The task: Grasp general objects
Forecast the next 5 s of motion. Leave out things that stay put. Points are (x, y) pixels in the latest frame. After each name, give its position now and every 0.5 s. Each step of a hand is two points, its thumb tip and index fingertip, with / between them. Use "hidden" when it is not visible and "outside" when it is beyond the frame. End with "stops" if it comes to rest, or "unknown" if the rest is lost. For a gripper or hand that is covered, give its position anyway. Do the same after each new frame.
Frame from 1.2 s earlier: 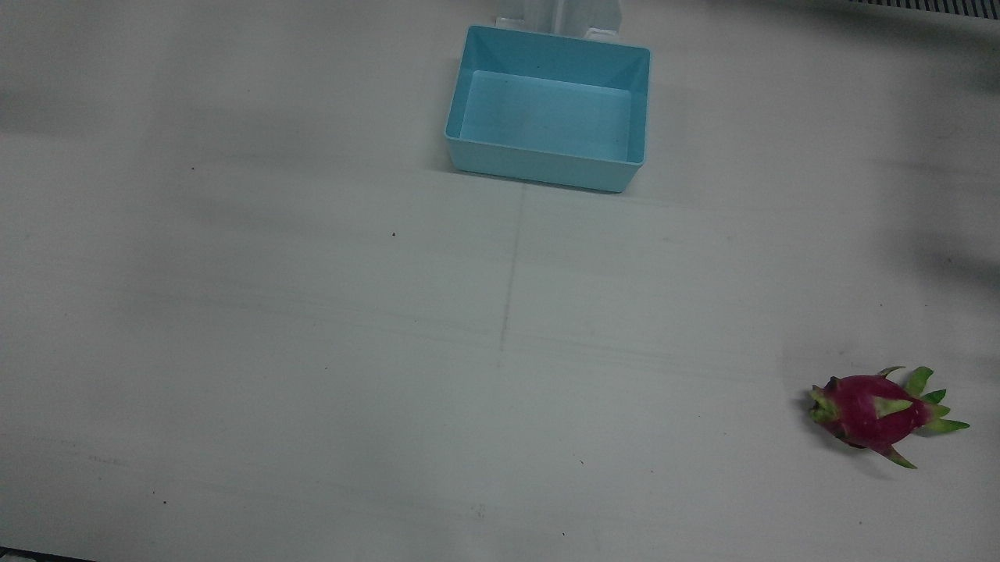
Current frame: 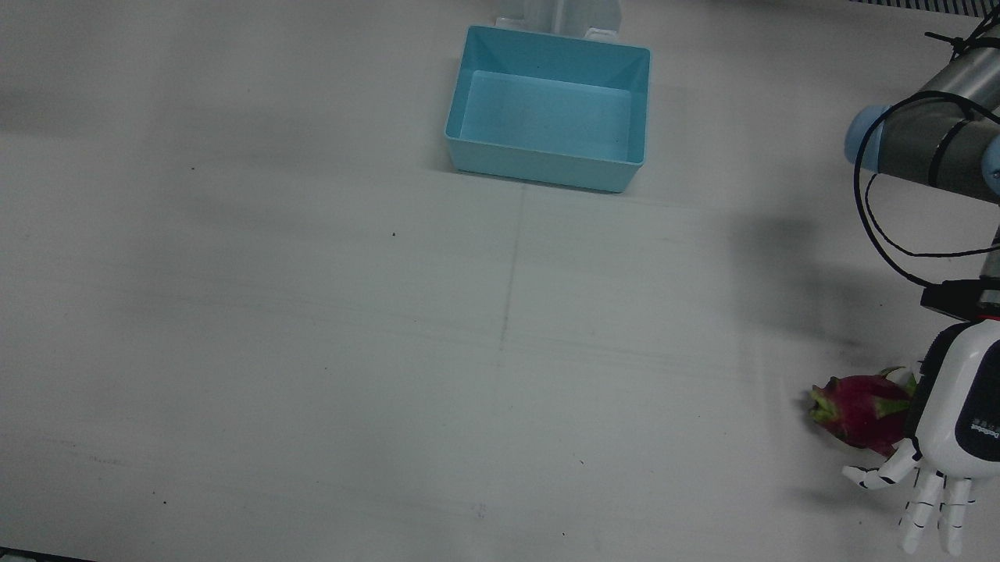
pink dragon fruit: (878, 412) (878, 412) (878, 412) (875, 410) (856, 395) (837, 381) (813, 353) (748, 219) (683, 84) (647, 64) (612, 44)
white robot hand: (845, 470)/(909, 548) (838, 460)/(898, 536) (830, 451)/(886, 525) (821, 440)/(872, 510) (809, 419)/(847, 479) (797, 399)/(821, 449) (779, 364)/(789, 403) (717, 215)/(704, 248) (655, 66)/(620, 92) (619, 42)/(587, 65) (584, 19)/(553, 38)

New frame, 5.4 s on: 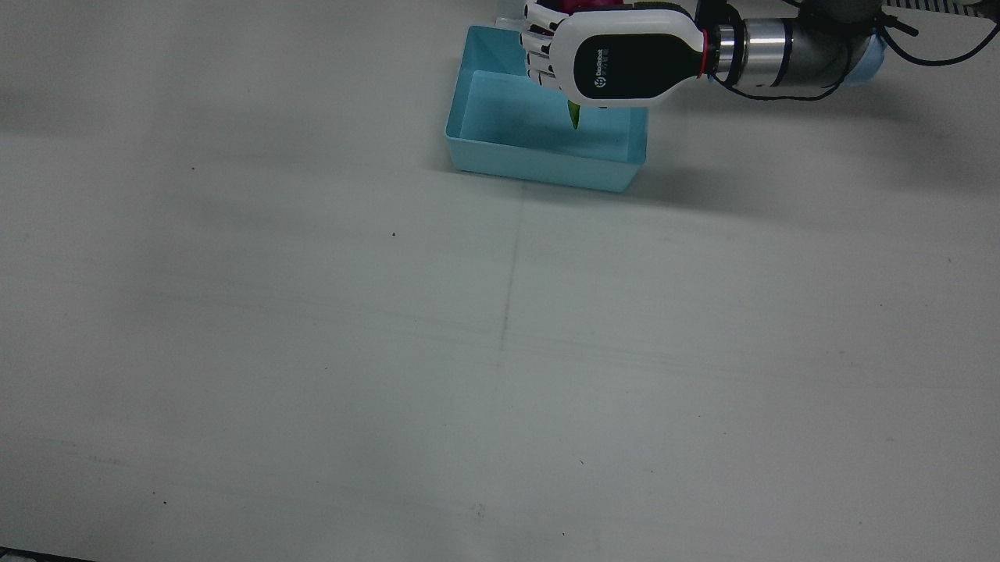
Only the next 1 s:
pink dragon fruit: (583, 28) (594, 68) (605, 103)
white robot hand: (555, 0)/(525, 16) (590, 49)/(561, 93) (622, 92)/(592, 161)

